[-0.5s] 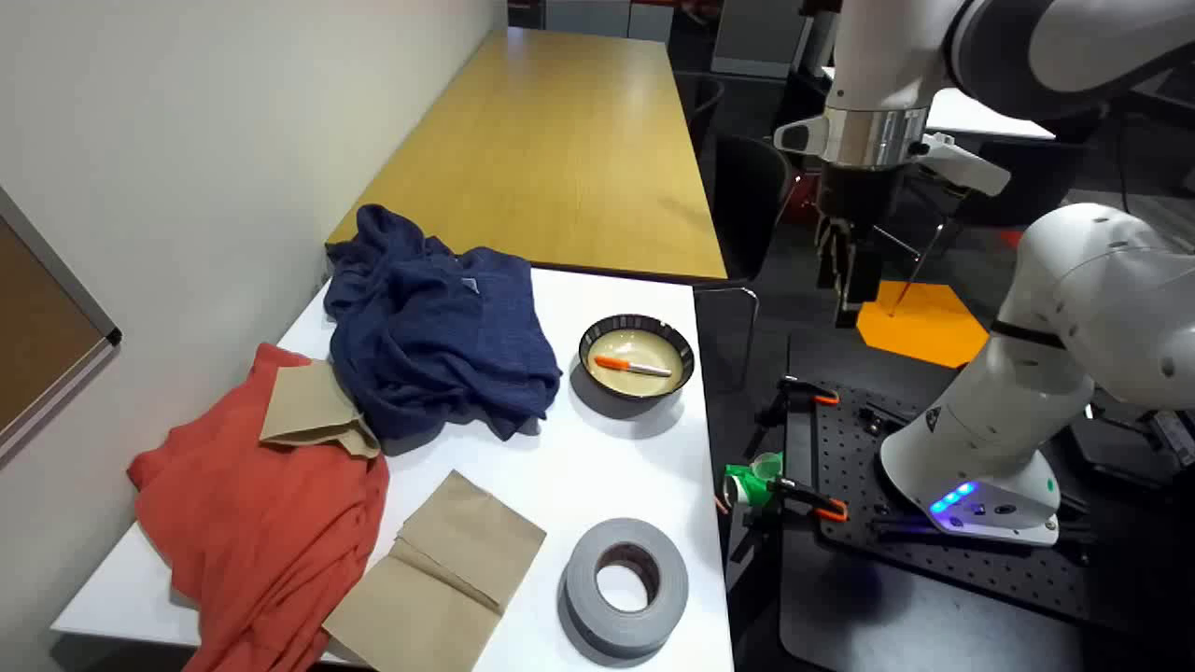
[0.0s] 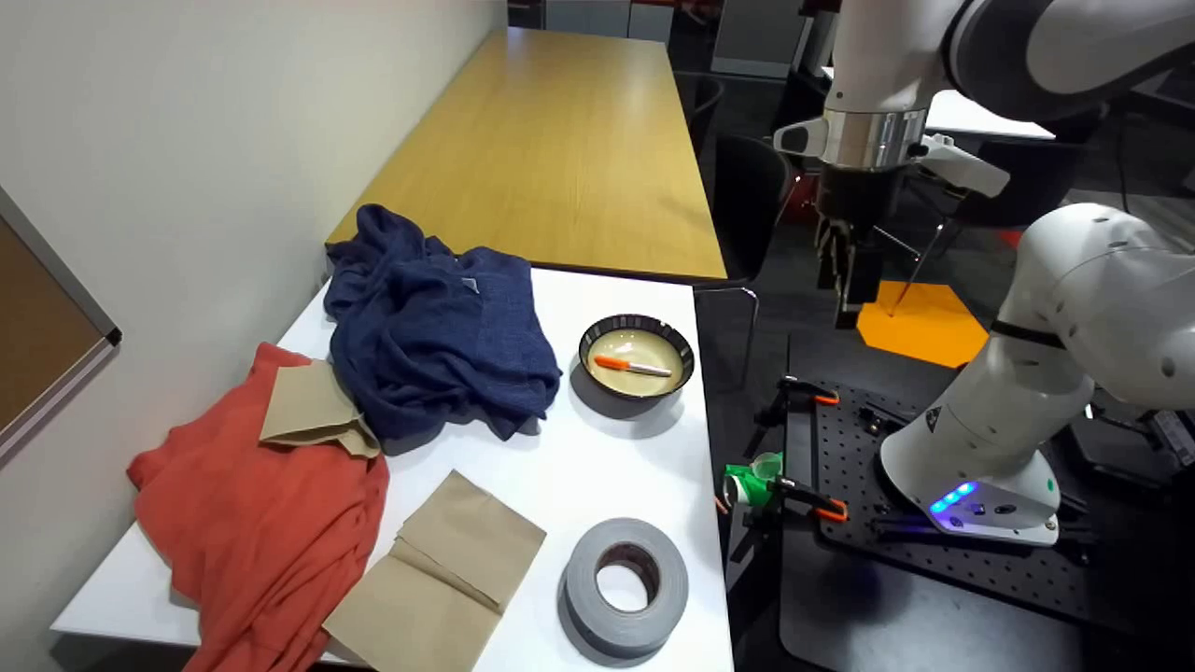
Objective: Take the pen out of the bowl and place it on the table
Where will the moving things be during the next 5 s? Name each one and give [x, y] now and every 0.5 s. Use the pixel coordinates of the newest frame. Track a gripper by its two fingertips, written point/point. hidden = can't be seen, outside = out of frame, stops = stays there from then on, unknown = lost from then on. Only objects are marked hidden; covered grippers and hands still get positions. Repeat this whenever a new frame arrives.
orange-capped pen: [631, 368] [631, 368] [631, 368] [631, 368] [631, 368] [631, 368] [631, 368] [631, 368] [631, 368] [631, 363] [628, 340]
gripper: [822, 289]/[840, 326] [771, 270]/[782, 306] [704, 268]/[703, 306] [680, 292]/[675, 329] [677, 295]/[672, 333] [662, 300]/[658, 339] [645, 316]/[641, 354] [638, 332]/[634, 369] [641, 349]/[638, 377] [639, 362]/[638, 369] [633, 349]/[632, 354]

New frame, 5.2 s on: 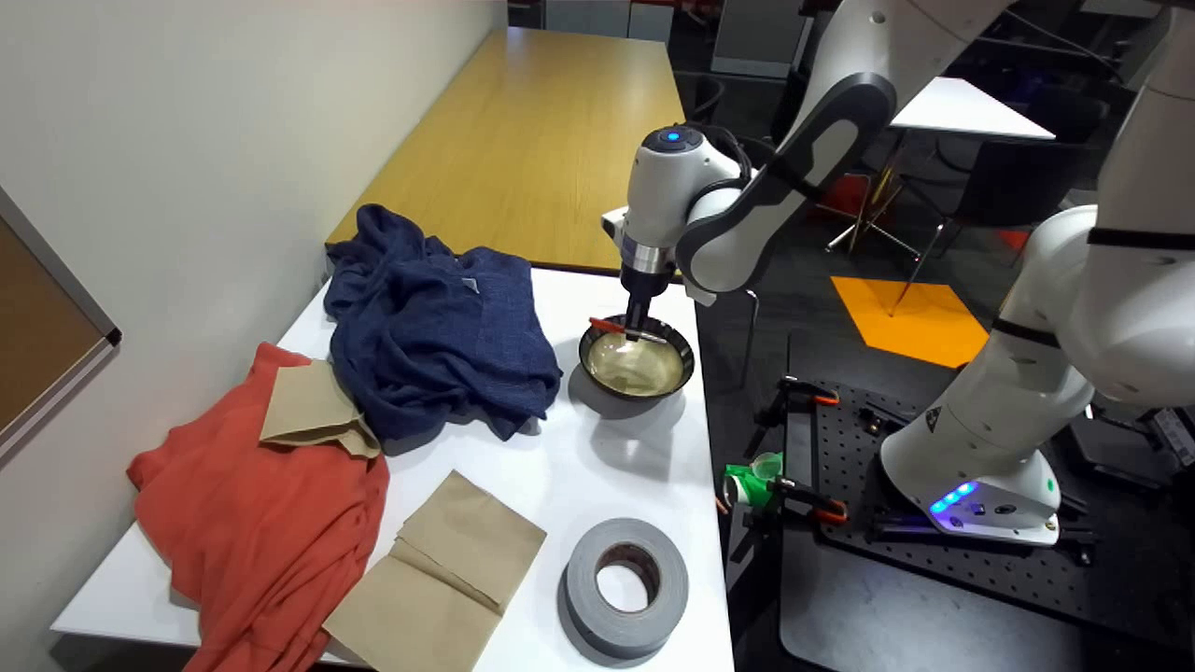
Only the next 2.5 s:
orange-capped pen: [627, 330] [619, 365] [611, 400] [603, 434] [594, 456] [585, 478]
gripper: [632, 333]/[632, 338] [628, 336]/[627, 342] [620, 393]/[621, 400] [607, 431]/[610, 439] [592, 452]/[596, 459] [580, 447]/[596, 476]

